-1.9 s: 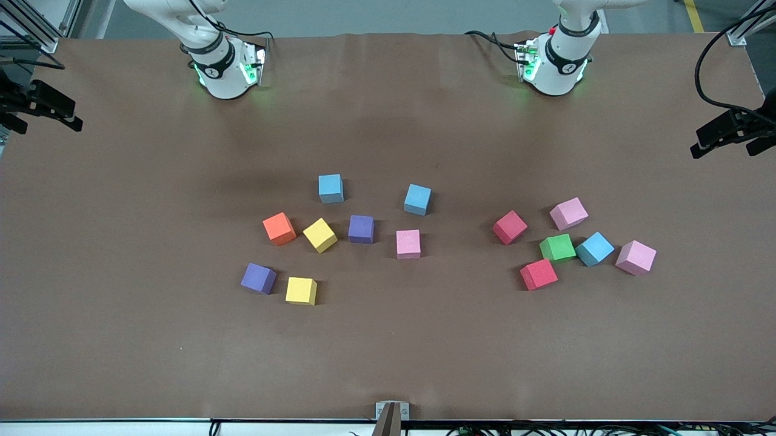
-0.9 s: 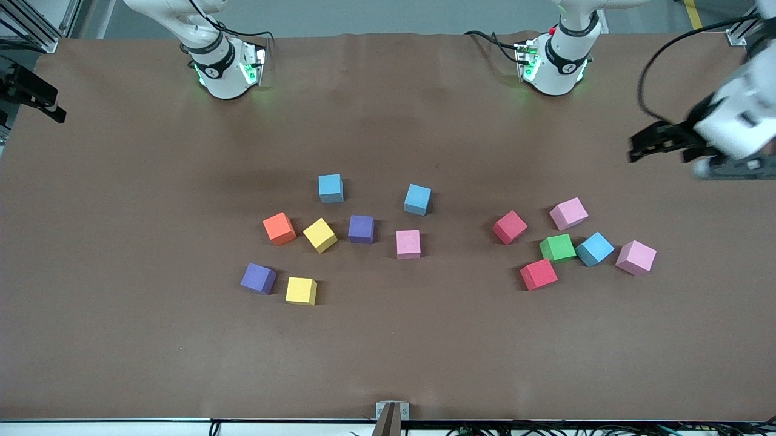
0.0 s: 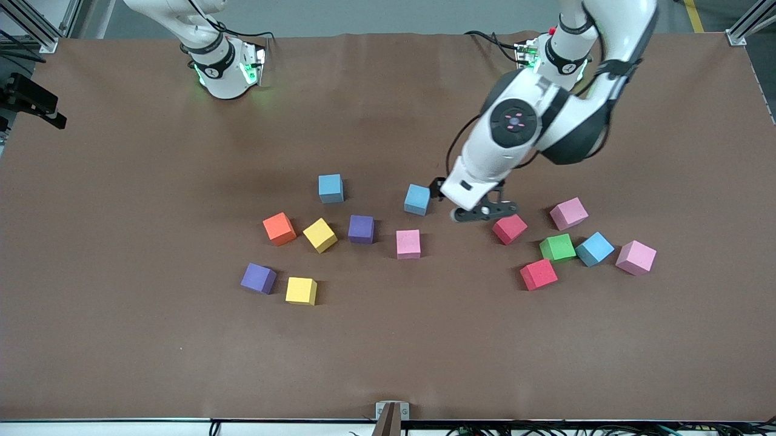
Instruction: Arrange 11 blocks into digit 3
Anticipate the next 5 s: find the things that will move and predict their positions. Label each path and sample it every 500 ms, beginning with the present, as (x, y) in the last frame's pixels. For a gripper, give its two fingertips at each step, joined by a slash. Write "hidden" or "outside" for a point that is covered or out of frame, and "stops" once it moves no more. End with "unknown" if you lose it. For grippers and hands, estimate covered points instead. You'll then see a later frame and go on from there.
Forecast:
light blue block: (417, 200) (417, 200) (417, 200) (417, 200) (416, 200) (413, 199) (402, 173) (401, 163) stops
robot's left gripper: (439, 198)/(476, 194) (410, 187)/(443, 190) (409, 194)/(440, 200) (405, 196)/(435, 202) (405, 195)/(427, 200) (404, 195)/(423, 197) (392, 170)/(409, 169) (393, 159)/(410, 159) (392, 155)/(409, 156) (386, 155)/(415, 155) (409, 174)/(441, 167)

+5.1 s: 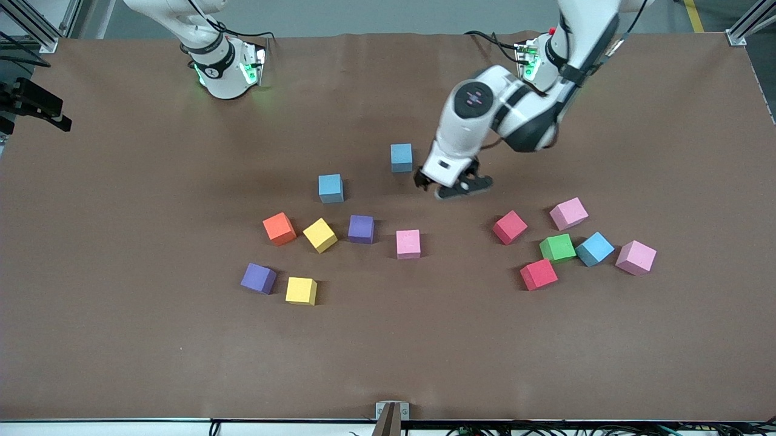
red block: (509, 226) (509, 226) (509, 226) (509, 226) (509, 226) (506, 224) (499, 220) (478, 196) (454, 177) (434, 164) (427, 162)
robot's left gripper: (426, 189)/(458, 181) (490, 226)/(519, 210) (503, 226)/(530, 209) (498, 235)/(521, 215) (498, 234)/(521, 215) (505, 238)/(524, 221) (501, 235)/(509, 218) (479, 205)/(481, 187) (458, 187)/(457, 168) (436, 174)/(436, 156) (429, 172)/(429, 154)
robot's right gripper: (16, 130)/(69, 128) (16, 130)/(69, 128) (16, 130)/(69, 128) (15, 131)/(68, 128) (17, 142)/(70, 140) (47, 182)/(94, 181) (79, 193)/(120, 206) (152, 179)/(184, 205) (221, 182)/(239, 216) (291, 180)/(298, 212) (314, 165)/(319, 195)

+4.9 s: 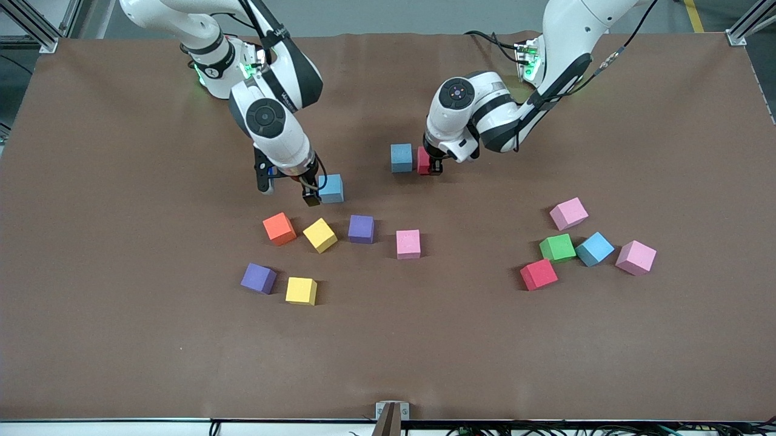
light blue block: (331, 188) (331, 188) (331, 188) (331, 188) (334, 185) (351, 177) (365, 165) (371, 160) stops
robot's left gripper: (431, 171)/(431, 153) (429, 176)/(428, 159) (427, 175)/(427, 158) (425, 173)/(425, 155) (425, 173)/(425, 154) (431, 176)/(431, 149) (432, 171)/(432, 143) (452, 194)/(454, 166) (495, 238)/(501, 206) (516, 273)/(528, 241) (520, 281)/(541, 255)
robot's right gripper: (313, 168)/(317, 199) (319, 164)/(324, 193) (322, 172)/(326, 200) (326, 175)/(330, 200) (330, 179)/(332, 195) (350, 170)/(352, 185) (365, 156)/(366, 171) (368, 153)/(370, 169) stops

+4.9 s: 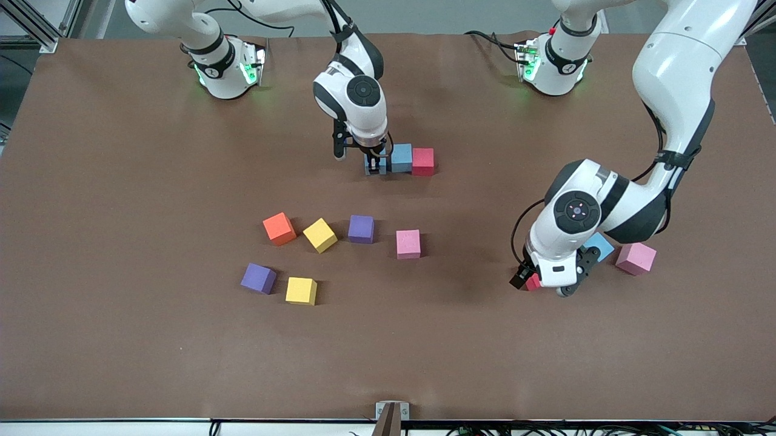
robot's left gripper: (519, 281)/(539, 254) (528, 279)/(560, 266) (536, 289)/(567, 276) (532, 290)/(562, 277) (526, 284)/(556, 271) (527, 281)/(552, 270) (530, 280)/(548, 272) stops

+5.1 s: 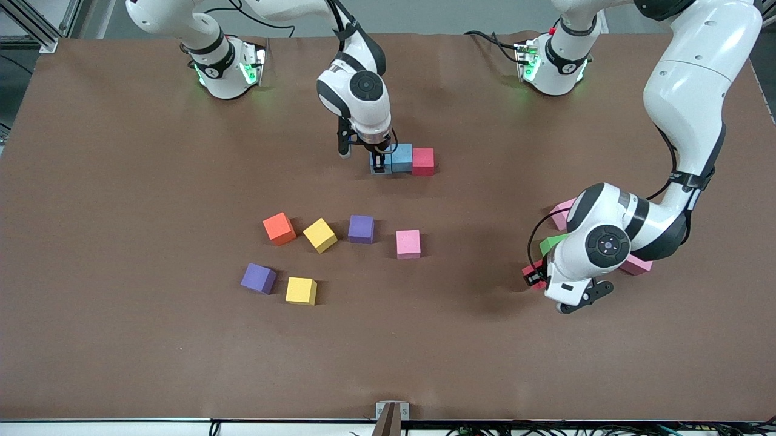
robot's right gripper: (379, 154)/(380, 169) (378, 148)/(380, 173) (378, 147)/(379, 174) (379, 144)/(381, 171) (374, 139)/(376, 167) (351, 159)/(363, 186) (342, 185)/(364, 207) (341, 204)/(368, 220) (349, 215)/(378, 226) (343, 222)/(375, 228) (342, 224)/(374, 229)

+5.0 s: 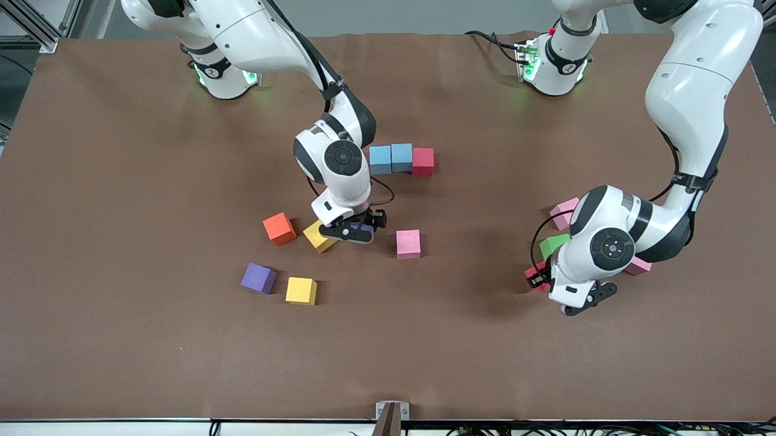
purple block: (361, 229) (361, 229) (361, 229) (361, 229) (362, 228) (366, 225) (373, 213) (377, 201) (379, 196) (378, 190) (378, 188)
robot's right gripper: (342, 224)/(374, 229) (343, 226)/(373, 230) (347, 227)/(370, 230) (351, 228)/(367, 230) (352, 228)/(367, 230) (356, 225)/(371, 225) (364, 211)/(378, 211) (366, 197)/(381, 196) (369, 192)/(384, 191) (368, 187)/(382, 186) (369, 185)/(384, 185)

